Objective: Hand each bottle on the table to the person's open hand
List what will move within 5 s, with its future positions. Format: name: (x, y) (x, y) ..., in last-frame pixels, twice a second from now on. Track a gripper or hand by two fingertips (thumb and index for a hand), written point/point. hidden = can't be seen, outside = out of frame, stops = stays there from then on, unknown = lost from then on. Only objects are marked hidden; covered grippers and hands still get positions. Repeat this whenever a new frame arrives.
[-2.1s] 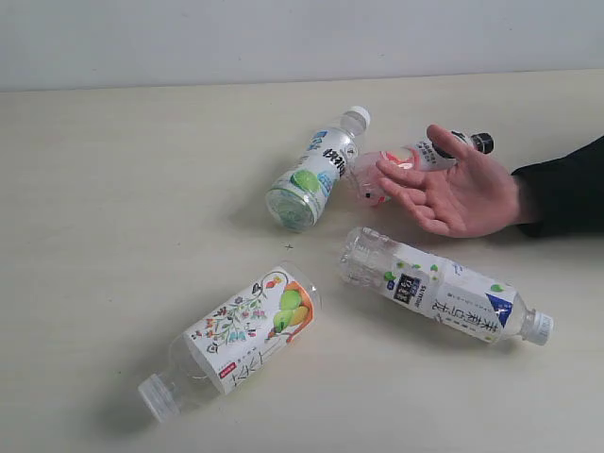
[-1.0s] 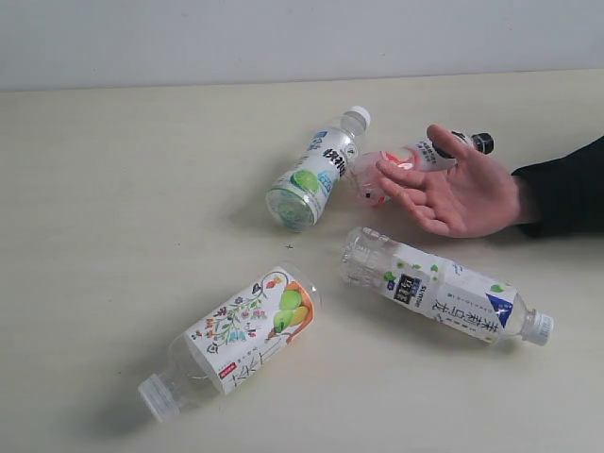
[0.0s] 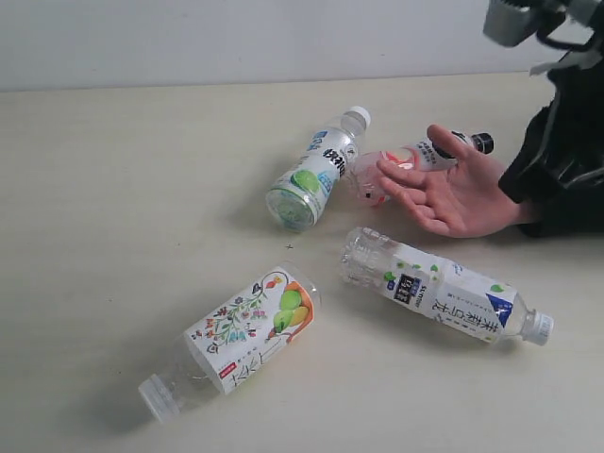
clear bottle with white and blue label: (444, 286) (444, 286) (444, 286) (444, 286) (442, 290) (441, 296) (442, 295) (479, 300) (506, 202) (503, 171) (479, 184)
right gripper: (508, 194)/(512, 183) (472, 259)/(483, 242) (453, 310)/(473, 283) (453, 329)/(482, 292) (450, 335)/(479, 294) (447, 338)/(475, 298) (445, 339)/(474, 299) (481, 338)/(513, 293) (499, 249)/(538, 205) (492, 219)/(533, 176) (468, 227)/(509, 186)

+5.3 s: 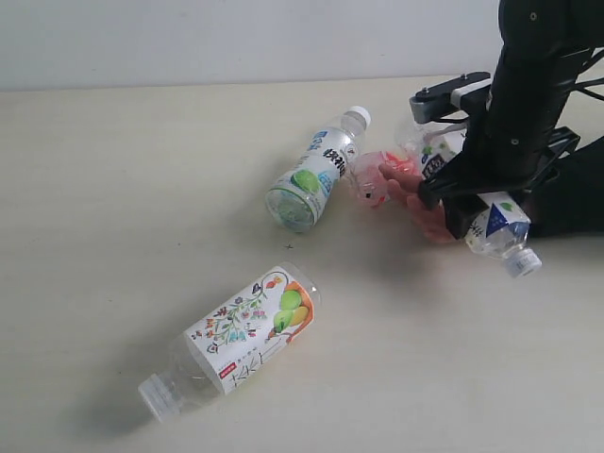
clear bottle with white and blue label: (466, 192) (454, 188) (453, 188) (468, 160) hidden hidden hidden hidden hidden hidden hidden
right gripper: (455, 232)/(496, 192) (441, 224)/(505, 192) (451, 177)/(521, 150) (576, 133)/(584, 114) outside outside outside outside outside outside outside
person's hand: (432, 131)/(380, 167) (439, 132)/(380, 167) (445, 135)/(381, 167) (475, 122)/(380, 166) outside outside outside (594, 9)/(569, 87) (559, 40)/(529, 109) (493, 97)/(455, 151) (428, 154)/(381, 193)

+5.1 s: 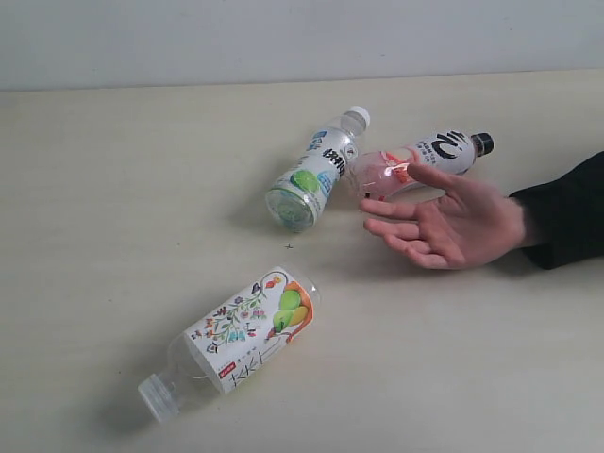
left gripper: outside outside outside outside outside outside outside outside outside (160, 245)/(146, 236) (234, 315)/(211, 296)

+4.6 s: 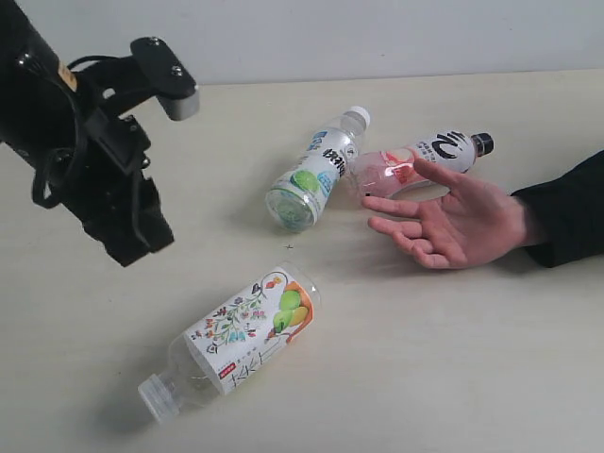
clear bottle with flower and fruit label: (236, 339) (236, 339) (236, 339) (236, 339) (232, 335) (228, 306) (294, 196) (400, 193) (449, 214) (455, 224) (461, 230)
left gripper: (160, 245)/(146, 236) (244, 323)/(219, 302) (262, 346)/(230, 318) (259, 356)/(223, 325) (250, 362)/(217, 327) (238, 332)/(206, 296) (298, 225)/(265, 189) (353, 215)/(389, 172) (406, 233)/(450, 193) (415, 241)/(458, 201) (420, 249)/(463, 207)
person's hand: (416, 164)/(363, 201) (416, 164)/(363, 201) (416, 164)/(363, 201) (416, 164)/(363, 202) (415, 164)/(363, 202) (415, 164)/(363, 202) (416, 161)/(365, 204) (418, 162)/(365, 206) (427, 168)/(369, 215) (434, 175)/(377, 221) (439, 179)/(376, 214)

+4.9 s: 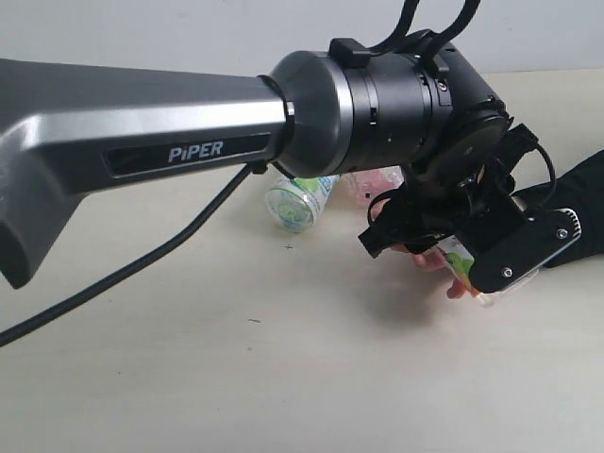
clear bottle with flower and fruit label: (459, 231) (470, 227) (471, 229) hidden hidden hidden hidden hidden hidden hidden hidden
left gripper: (418, 249)/(461, 208) (429, 247)/(473, 206) (419, 253)/(485, 195) (412, 218)/(467, 169) (404, 184)/(449, 143) (359, 179)/(387, 148) (289, 196)/(296, 174) outside outside outside outside

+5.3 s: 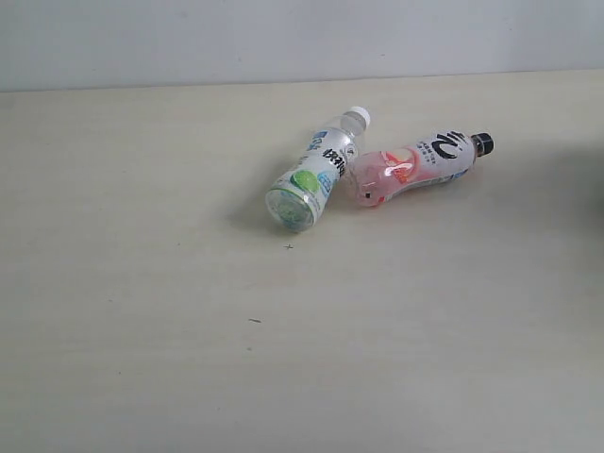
right gripper: outside outside outside outside outside outside outside outside (462, 67)/(457, 59) (469, 100)/(461, 90) (475, 133)/(466, 122)
person's hand: outside outside (416, 154)/(365, 188) (417, 158)/(367, 191) (417, 160)/(367, 191) (417, 160)/(367, 191) (417, 160)/(368, 192) (416, 160)/(368, 193) (414, 163)/(368, 193) (413, 166)/(368, 194) (412, 168)/(369, 194)

